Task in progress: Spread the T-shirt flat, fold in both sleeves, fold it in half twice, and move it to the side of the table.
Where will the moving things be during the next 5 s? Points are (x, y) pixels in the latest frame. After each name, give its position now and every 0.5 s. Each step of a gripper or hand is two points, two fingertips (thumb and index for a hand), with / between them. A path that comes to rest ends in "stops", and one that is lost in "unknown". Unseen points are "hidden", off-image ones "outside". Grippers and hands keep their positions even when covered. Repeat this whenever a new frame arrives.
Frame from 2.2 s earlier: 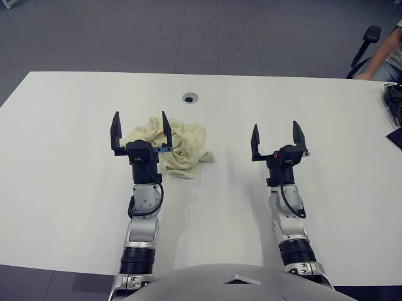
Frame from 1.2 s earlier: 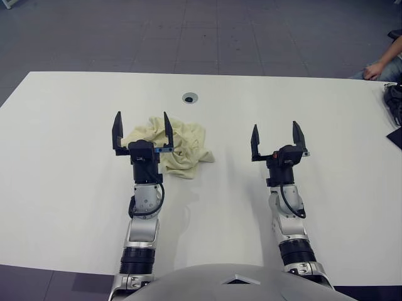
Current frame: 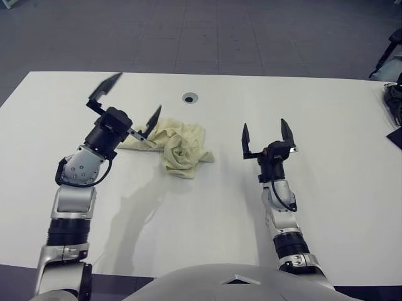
pale yellow T-shirt: (174, 144) (174, 144) (174, 144) (172, 145) (167, 149) (160, 161) (165, 161) (174, 163) stops
left gripper: (122, 72)/(161, 105) (154, 110)/(164, 138) (158, 127)/(162, 143) (154, 128)/(154, 137) (146, 139)/(143, 146) (140, 189)/(137, 196) (146, 168)/(140, 178) (150, 149)/(144, 160) (151, 146)/(145, 157) (152, 144)/(146, 155) (152, 141)/(146, 152)
right gripper: (245, 123)/(282, 119) (243, 119)/(279, 115) (242, 117)/(279, 113) (242, 116)/(280, 109) (233, 128)/(269, 112) (200, 181)/(213, 150) (186, 197)/(184, 172) (183, 199)/(181, 172) (174, 206)/(188, 174) (177, 202)/(187, 182) (184, 195)/(187, 189)

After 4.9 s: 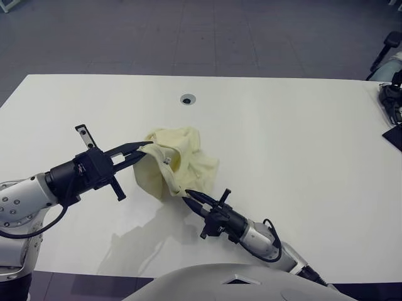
pale yellow T-shirt: (175, 162) (173, 161) (230, 82) (236, 100) (242, 117) (238, 142) (230, 170) (223, 197) (222, 202) (223, 203) (228, 207)
left gripper: (153, 142)/(147, 153) (148, 136)/(142, 147) (163, 40)/(160, 52) (174, 78)/(171, 87) (185, 117)/(181, 123) (188, 158)/(183, 167) (189, 200)/(183, 214) (191, 242)/(182, 261) (182, 191)/(177, 218) (173, 167)/(170, 199) (170, 183)/(166, 217)
right gripper: (182, 197)/(185, 190) (192, 188)/(193, 183) (302, 28)/(305, 21) (297, 61)/(299, 54) (292, 94)/(293, 87) (284, 137)/(284, 123) (277, 184)/(274, 159) (269, 230)/(264, 195) (268, 212)/(271, 173) (282, 208)/(283, 173) (300, 222)/(300, 184)

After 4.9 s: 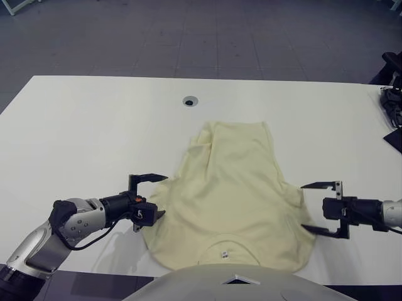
pale yellow T-shirt: (229, 206) (228, 210) (227, 210) (227, 210) (226, 209) (227, 207) (231, 205) (233, 202) (236, 196) (235, 194) (234, 191)
left gripper: (168, 177)/(166, 211) (177, 160)/(175, 197) (186, 106)/(190, 142) (191, 106)/(191, 138) (184, 113)/(184, 144) (177, 102)/(177, 134) (176, 77)/(182, 111) (176, 72)/(187, 106) (180, 108)/(188, 140) (184, 119)/(190, 149) (188, 130)/(191, 158)
right gripper: (301, 225)/(300, 187) (285, 190)/(288, 154) (261, 149)/(266, 118) (255, 150)/(258, 121) (256, 151)/(259, 122) (263, 153)/(267, 123) (271, 147)/(278, 118) (270, 136)/(281, 107) (269, 129)/(281, 101) (272, 120)/(292, 92) (275, 111)/(302, 82)

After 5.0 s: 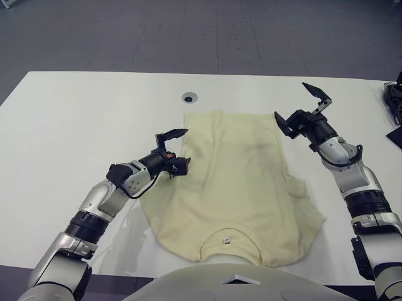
pale yellow T-shirt: (234, 191) (234, 191) (234, 191) (234, 191) (234, 191) (236, 191) (239, 191) (242, 191) stops
left gripper: (188, 130)/(191, 158) (163, 161)/(172, 173) (138, 192)/(153, 187) (137, 197)/(146, 194) (140, 196)/(142, 196) (154, 198)/(156, 199) (183, 203)/(185, 204) (212, 208)/(214, 210) (210, 204)/(215, 209) (183, 182)/(203, 196) (98, 130)/(139, 133)
right gripper: (275, 111)/(302, 82) (281, 109)/(314, 81) (288, 108)/(327, 80) (288, 108)/(328, 81) (286, 110)/(326, 82) (284, 111)/(323, 84) (282, 112)/(320, 86) (280, 114)/(317, 87) (283, 116)/(321, 90) (301, 139)/(338, 118) (327, 215)/(342, 197)

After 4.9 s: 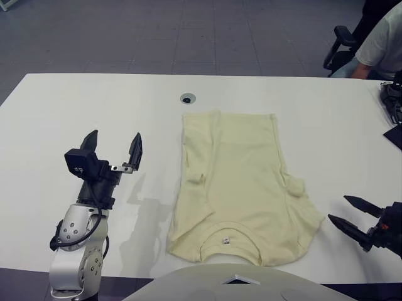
pale yellow T-shirt: (242, 191) (242, 191) (242, 191) (241, 191) (239, 191) (234, 191) (232, 191) (233, 192) (233, 193) (232, 195) (230, 198)
left gripper: (97, 130)/(139, 132) (99, 133)/(139, 135) (100, 137)/(140, 137) (102, 138)/(141, 139) (104, 139)/(143, 140) (108, 141)/(147, 142) (119, 140)/(158, 150) (145, 171)/(167, 188) (176, 211)/(175, 232) (184, 231)/(175, 251) (177, 240)/(171, 254)
right gripper: (328, 214)/(344, 196) (324, 217)/(335, 203) (321, 219)/(326, 211) (314, 215)/(317, 211) (304, 208)/(307, 205) (270, 213)/(272, 210) (266, 213)/(269, 198) (278, 224)/(279, 203) (291, 239)/(290, 214) (295, 247)/(292, 224) (293, 249)/(288, 234)
human hand: outside outside outside outside (351, 81)/(342, 83) (348, 76)/(340, 80) (334, 72)/(325, 77) (327, 76)/(318, 80) (323, 81)/(314, 84) outside outside

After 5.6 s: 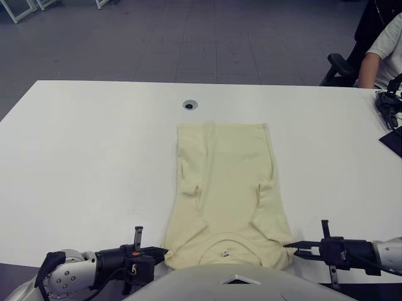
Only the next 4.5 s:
pale yellow T-shirt: (227, 201) (229, 213) (228, 204) (225, 169) (224, 164) (226, 161) (231, 162) (227, 199) (212, 202) (222, 185)
left gripper: (169, 250)/(166, 256) (151, 256)/(148, 265) (156, 223)/(153, 231) (170, 135)/(170, 141) (169, 127)/(172, 134) (144, 105)/(164, 115) (130, 91)/(159, 108) (131, 91)/(165, 113) (134, 100)/(169, 123) (131, 105)/(165, 127)
right gripper: (291, 253)/(283, 246) (317, 250)/(305, 239) (315, 232)/(303, 222) (275, 139)/(271, 132) (271, 129)/(278, 122) (266, 113)/(281, 95) (250, 148)/(254, 118) (249, 218)/(240, 182) (228, 225)/(222, 188) (234, 189)/(236, 152)

